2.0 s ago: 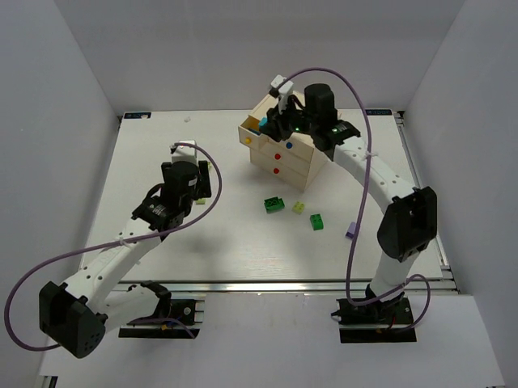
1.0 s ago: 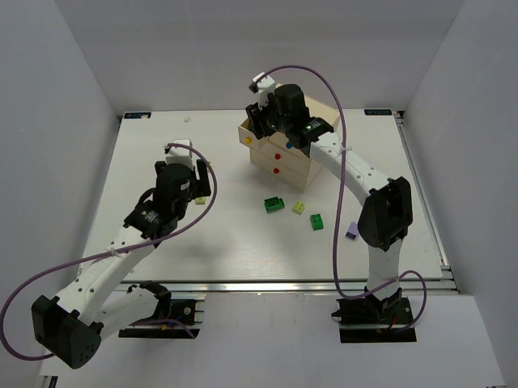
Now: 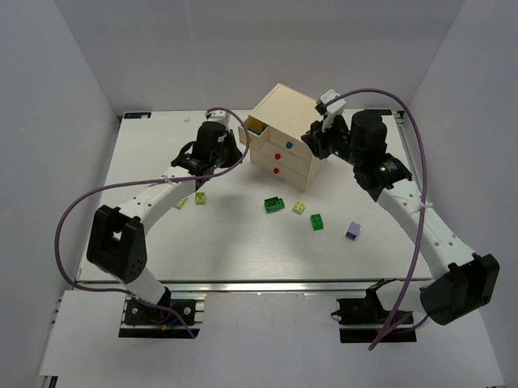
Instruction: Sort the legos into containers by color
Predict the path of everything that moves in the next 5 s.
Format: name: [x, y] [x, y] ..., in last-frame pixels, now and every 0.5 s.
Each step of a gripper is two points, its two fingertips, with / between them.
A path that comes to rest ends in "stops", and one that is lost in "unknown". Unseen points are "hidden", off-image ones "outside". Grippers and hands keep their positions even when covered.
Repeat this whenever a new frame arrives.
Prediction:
small drawer with yellow knob: [256, 133] [256, 133] [256, 133] [256, 133] [258, 131] [260, 129] [263, 126] stops
robot's left gripper: [240, 154]/[240, 154] [238, 149]/[238, 149] [238, 150]/[243, 150] [243, 150]/[255, 151] [246, 144]/[258, 146] [247, 141]/[259, 143] [249, 136]/[261, 138] [251, 128]/[263, 130] [253, 133]/[262, 134] [257, 131]/[269, 136] [273, 150]/[277, 152]
robot's right gripper: [302, 135]/[305, 133] [305, 129]/[309, 126] [302, 135]/[318, 115] [295, 129]/[311, 111] [289, 133]/[305, 115] [285, 139]/[300, 120] [288, 139]/[299, 126] [288, 139]/[297, 127] [287, 139]/[295, 128] [281, 143]/[294, 128] [316, 113]/[316, 113]

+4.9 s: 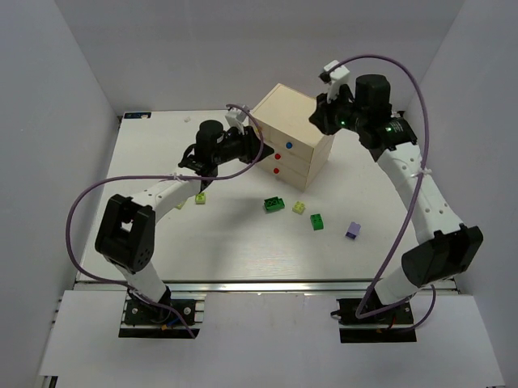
wide drawer with blue knob: [294, 139] [294, 139] [294, 139] [294, 139] [294, 139] [291, 143] [289, 146] [287, 149] [286, 151] stops
robot's left gripper: [270, 149]/[274, 150] [280, 144]/[291, 148] [283, 144]/[292, 146] [288, 145]/[293, 146] [287, 146]/[291, 147] [280, 151]/[285, 152] [280, 151]/[284, 152] [275, 155]/[280, 156] [271, 160]/[275, 161] [263, 162]/[275, 166] [263, 161]/[274, 164]
robot's right gripper: [309, 118]/[312, 116] [313, 125]/[315, 124] [315, 122]/[317, 121] [314, 124]/[315, 123] [315, 121]/[317, 121] [317, 119]/[318, 119] [323, 111]/[323, 111] [323, 111]/[323, 111] [323, 110]/[323, 110] [313, 116]/[326, 109] [311, 131]/[322, 122]

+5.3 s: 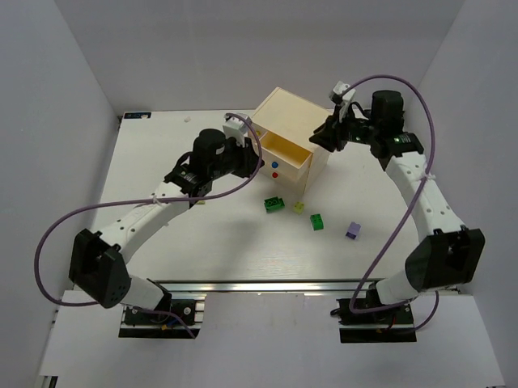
small green lego brick: [316, 221] [316, 221] [316, 221] [316, 221] [316, 221] hidden [307, 179] [299, 171] [291, 163] stops
robot's left gripper: [261, 161]/[264, 162] [221, 181]/[223, 181] [203, 192]/[224, 196] [203, 192]/[224, 196] [202, 192]/[224, 196] [207, 193]/[228, 199] [219, 194]/[238, 203] [225, 195]/[244, 205] [245, 194]/[262, 203] [259, 202]/[273, 218] [270, 194]/[280, 213]
robot's right gripper: [310, 137]/[313, 132] [316, 200]/[321, 181] [322, 216]/[338, 205] [311, 218]/[328, 211] [309, 223]/[324, 217] [318, 220]/[326, 215] [299, 174]/[304, 165] [286, 151]/[292, 143] [288, 152]/[298, 139] [318, 162]/[338, 144] [327, 164]/[345, 147]

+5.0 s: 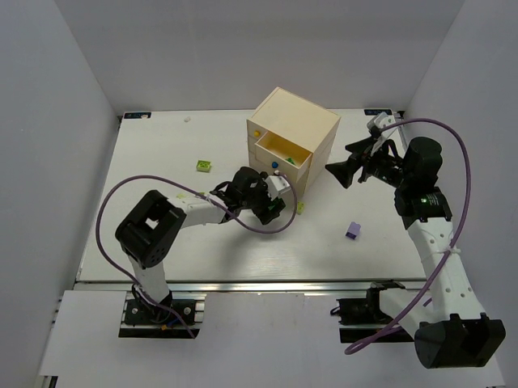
chunky green lego brick: [273, 203] hidden hidden [274, 202] [274, 202] hidden [275, 201] [280, 190] [278, 222] [280, 229] [281, 227]
flat green lego plate: hidden hidden hidden [276, 205] [276, 205] hidden [276, 204] [283, 193] [281, 226] [283, 233] [283, 232]
robot's left gripper: [269, 195]/[279, 214] [272, 193]/[279, 205] [271, 193]/[278, 207] [272, 196]/[276, 203] [271, 195]/[277, 206] [270, 196]/[277, 209] [272, 199]/[276, 206] [277, 188]/[281, 197] [275, 223]/[277, 230] [279, 228]/[281, 233] [281, 225]/[282, 230]
robot's right gripper: [326, 164]/[345, 146] [330, 164]/[348, 147] [334, 165]/[352, 149] [336, 165]/[354, 149] [337, 164]/[354, 148] [338, 164]/[355, 148] [338, 164]/[355, 149] [331, 189]/[338, 168] [315, 225]/[313, 203] [299, 232]/[294, 215] [289, 232]/[287, 225]

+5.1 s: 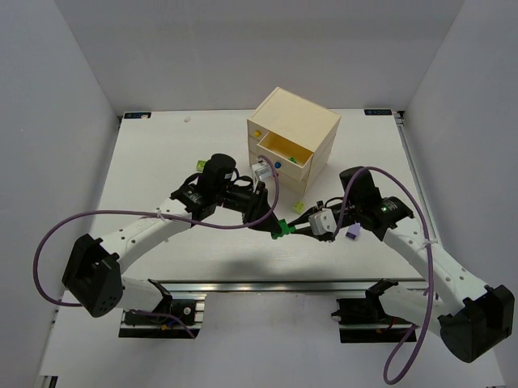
wide drawer with blue knob: [286, 154] [286, 154] [286, 154] [286, 154] [286, 154] [286, 154] [286, 154] [286, 154] [287, 152] [292, 146] [295, 144]
chunky green lego brick: [281, 226] [281, 200] [284, 152] hidden hidden [276, 150] [276, 150] hidden hidden hidden hidden
flat green lego plate: [283, 232] [284, 228] [289, 222] [310, 183] [317, 163] [306, 153] [294, 156] hidden hidden hidden hidden
robot's left gripper: [281, 225]/[282, 230] [281, 217]/[283, 222] [280, 153]/[286, 161] [284, 143]/[289, 152] [282, 136]/[289, 153] [256, 117]/[275, 138] [207, 148]/[235, 158] [207, 185]/[207, 185] [190, 184]/[212, 187] stops
robot's right gripper: [288, 231]/[287, 225] [288, 232]/[287, 228] [295, 224]/[294, 220] [318, 182]/[320, 178] [326, 168]/[328, 164] [310, 158]/[312, 155] [291, 156]/[303, 138] [282, 157]/[282, 157] [274, 168]/[274, 168] [288, 152]/[288, 152] [276, 149]/[289, 123]

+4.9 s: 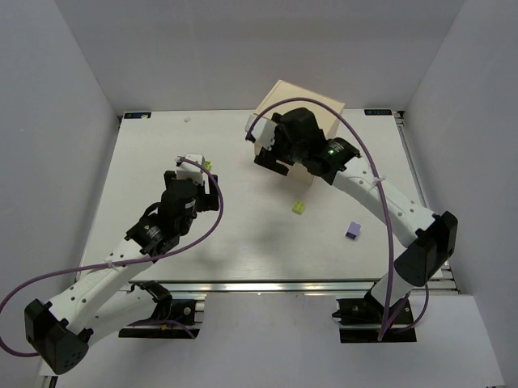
wide drawer with blue knob: [295, 144] [295, 144] [295, 144] [298, 143] [302, 143] [302, 142] [303, 141] [303, 139] [304, 137] [306, 134] [307, 131]
chunky green lego brick: hidden hidden [285, 139] [287, 138] [291, 137] [292, 137] [293, 135] [294, 132] [296, 130] hidden hidden
flat green lego plate: hidden [303, 148] [303, 148] [305, 146] [309, 145] [309, 145] [310, 143] [311, 141] [312, 138] [314, 134] [315, 132]
robot's left gripper: [188, 184]/[215, 187] [196, 185]/[223, 190] [259, 182]/[265, 184] [277, 162]/[290, 167] [280, 158]/[291, 164] [286, 156]/[296, 163] [289, 155]/[300, 162] [291, 150]/[303, 156] [292, 147]/[304, 152] [293, 146]/[305, 151] [295, 137]/[307, 142]
robot's right gripper: [273, 159]/[284, 133] [287, 138]/[302, 114] [325, 87]/[326, 87] [329, 93]/[333, 91] [327, 91]/[334, 88] [325, 91]/[338, 86] [325, 93]/[334, 90] [326, 96]/[334, 90] stops

